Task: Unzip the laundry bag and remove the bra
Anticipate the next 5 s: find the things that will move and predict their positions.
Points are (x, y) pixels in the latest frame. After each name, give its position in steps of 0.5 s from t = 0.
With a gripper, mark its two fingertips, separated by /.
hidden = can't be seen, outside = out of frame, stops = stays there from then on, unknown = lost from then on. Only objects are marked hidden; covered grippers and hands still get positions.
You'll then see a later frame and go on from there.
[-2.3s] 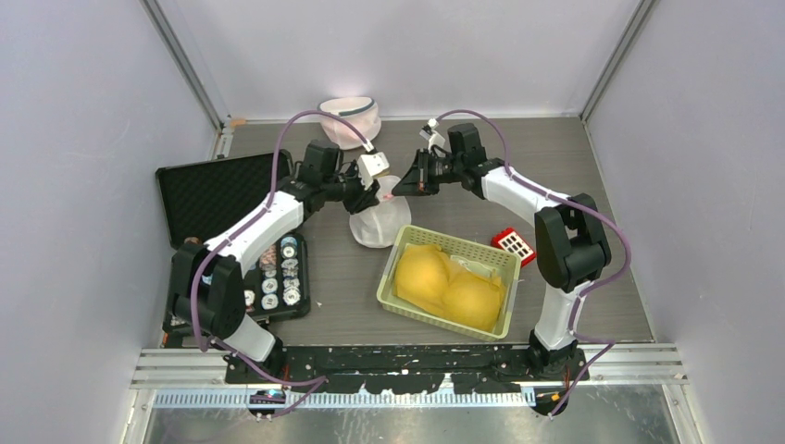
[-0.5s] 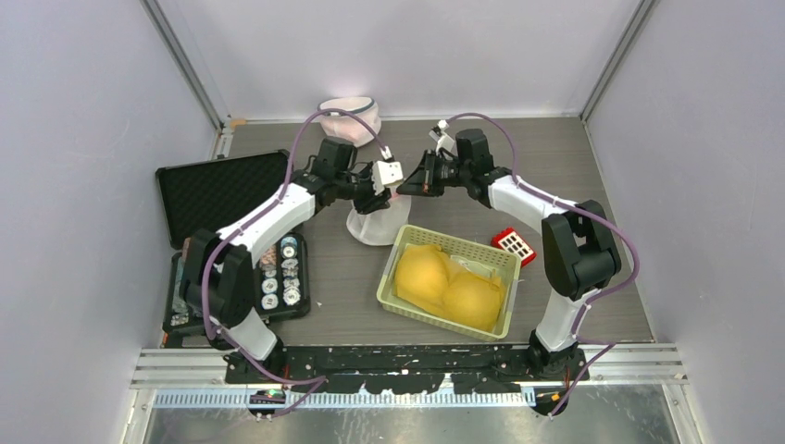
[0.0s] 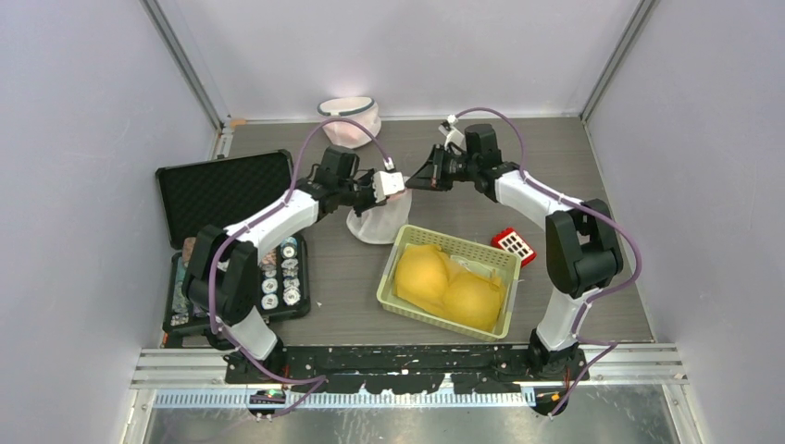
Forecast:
white mesh laundry bag with pink zipper: (379, 212) (397, 180) (405, 189) (410, 193) stops
robot's left gripper: (385, 201)/(385, 202) (389, 177)/(389, 178) (388, 185)/(393, 203) (408, 183)/(410, 191) (412, 183)/(413, 184) (414, 182)/(414, 183) (413, 182)/(413, 183) (406, 188)/(406, 189) (407, 174)/(412, 191) (419, 172)/(422, 183) (416, 187)/(417, 188)
robot's right gripper: (408, 184)/(408, 184) (420, 164)/(420, 164) (416, 183)/(416, 183) (416, 182)/(416, 182) (417, 179)/(418, 180) (416, 178)/(417, 179) (418, 178)/(418, 178) stops

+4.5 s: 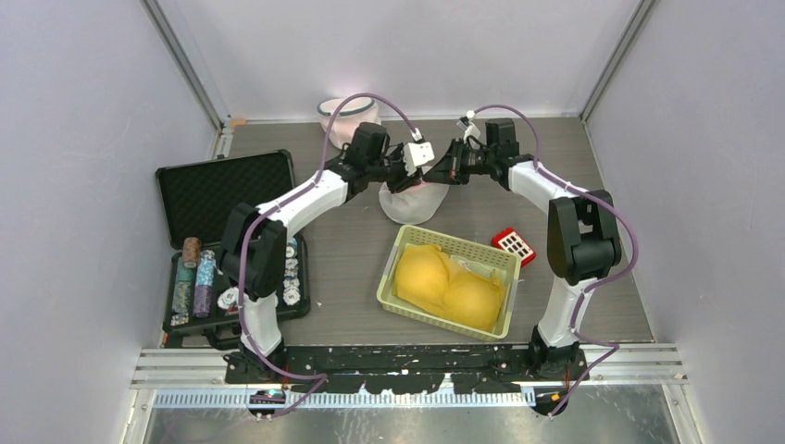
robot's left gripper: (419, 172)/(422, 182) (416, 186)/(417, 188) (406, 193)/(406, 193) (409, 187)/(412, 198) (417, 184)/(417, 185) (407, 186)/(408, 189) (413, 179)/(416, 192) (421, 175)/(423, 185) (417, 181)/(418, 182) (404, 186)/(404, 187) (416, 175)/(420, 191)
robot's right gripper: (424, 179)/(424, 179) (424, 180)/(424, 180) (436, 179)/(436, 179) (431, 178)/(431, 178) (431, 176)/(431, 176) (439, 176)/(439, 176) (433, 178)/(433, 178) (433, 176)/(433, 176) stops

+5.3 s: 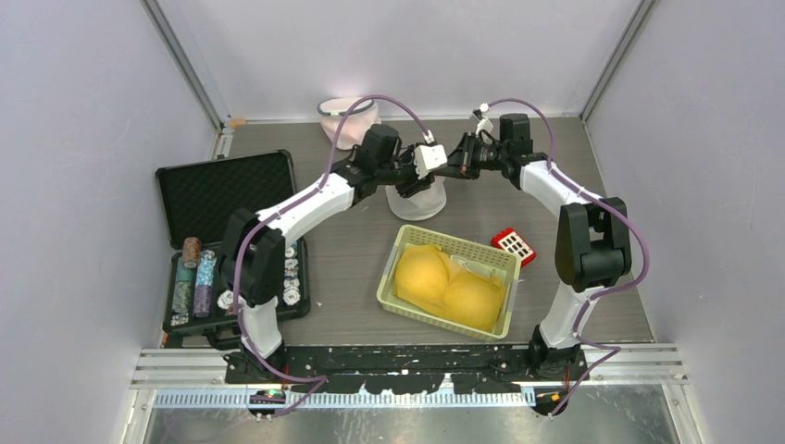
robot's left gripper: (426, 171)/(430, 186) (423, 183)/(423, 183) (407, 188)/(408, 189) (412, 181)/(416, 195) (421, 179)/(423, 185) (416, 183)/(417, 184) (409, 182)/(411, 185) (422, 170)/(426, 184) (424, 179)/(424, 180) (414, 179)/(415, 180) (410, 182)/(410, 183)

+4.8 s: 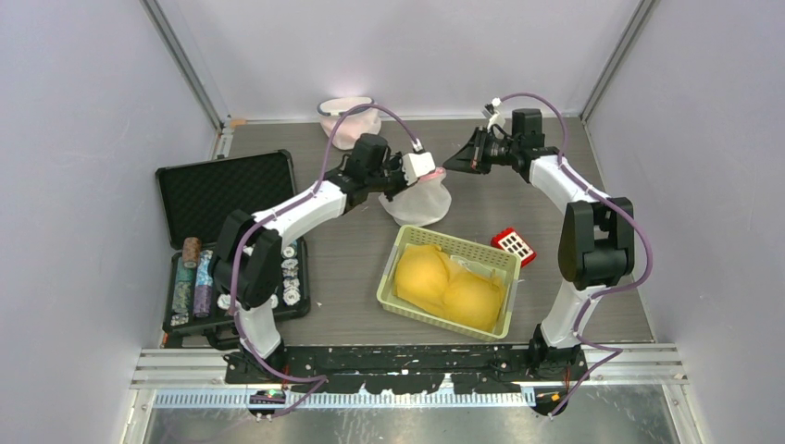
white mesh laundry bag with pink zipper: (416, 196) (416, 199) (414, 183) stops
robot's left gripper: (412, 181)/(412, 182) (409, 187)/(409, 188) (409, 160)/(409, 161) (408, 162)/(409, 163) (395, 175)/(403, 186) (386, 161)/(401, 165) (390, 173)/(404, 173) (404, 160)/(406, 160) (408, 153)/(409, 153) stops
robot's right gripper: (447, 166)/(447, 166) (448, 176)/(448, 176) (445, 147)/(445, 147) (443, 149)/(443, 149) (441, 189)/(441, 189) (443, 191)/(443, 191) (444, 192)/(444, 192) (444, 184)/(445, 184) (437, 168)/(456, 164) (411, 173)/(433, 162) (420, 159)/(432, 153)

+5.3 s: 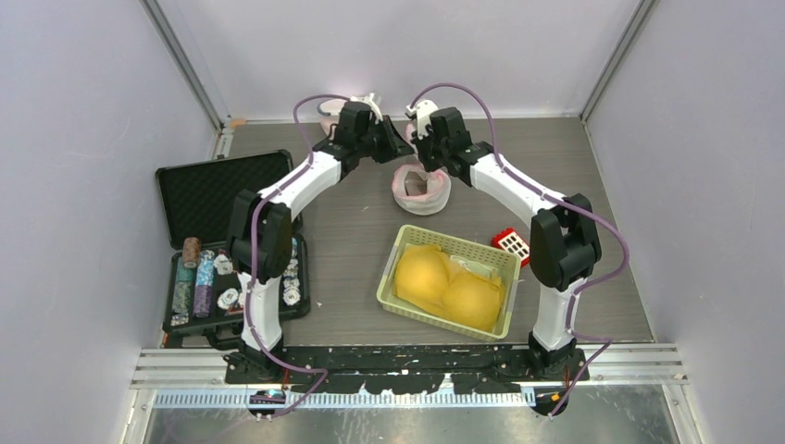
robot's left gripper: (409, 151)/(412, 149) (374, 139)/(388, 140) (407, 165)/(418, 178) (420, 186)/(422, 198) (412, 185)/(417, 198) (411, 175)/(414, 193) (416, 192)/(417, 211) (419, 193)/(420, 211) (421, 193)/(421, 212) (416, 177)/(419, 192) (415, 178)/(417, 198)
robot's right gripper: (423, 157)/(425, 156) (443, 143)/(443, 143) (458, 131)/(458, 131) (458, 129)/(458, 129) (464, 135)/(464, 135) (458, 135)/(458, 135) (449, 127)/(451, 127) (447, 152)/(463, 156) (425, 170)/(439, 177) (433, 189)/(438, 190) (435, 191)/(437, 191)

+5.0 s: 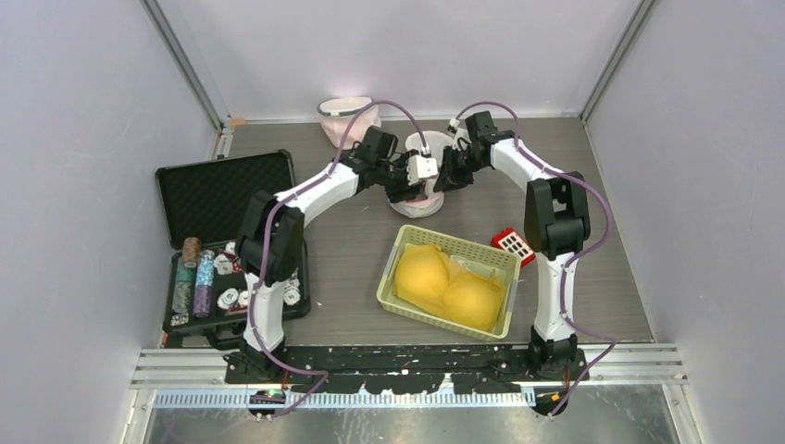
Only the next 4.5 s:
taupe bra: (417, 193) (420, 193) (421, 188) (421, 182) (423, 173) (425, 164) (419, 179) (418, 183) stops
robot's left gripper: (415, 178)/(417, 197) (415, 192)/(415, 205) (420, 188)/(421, 188) (426, 155)/(427, 156) (430, 128)/(430, 129) (430, 102)/(431, 102) (418, 143)/(418, 144) (413, 162)/(413, 163) (417, 163)/(417, 164) (420, 158)/(420, 159)
robot's right gripper: (435, 191)/(437, 191) (437, 191)/(438, 191) (440, 191)/(441, 191) (442, 191)/(443, 191) (443, 191)/(444, 191) (444, 192)/(444, 192) (441, 199)/(442, 199) (438, 188)/(446, 188) (429, 163)/(438, 162) (424, 170)/(432, 169)

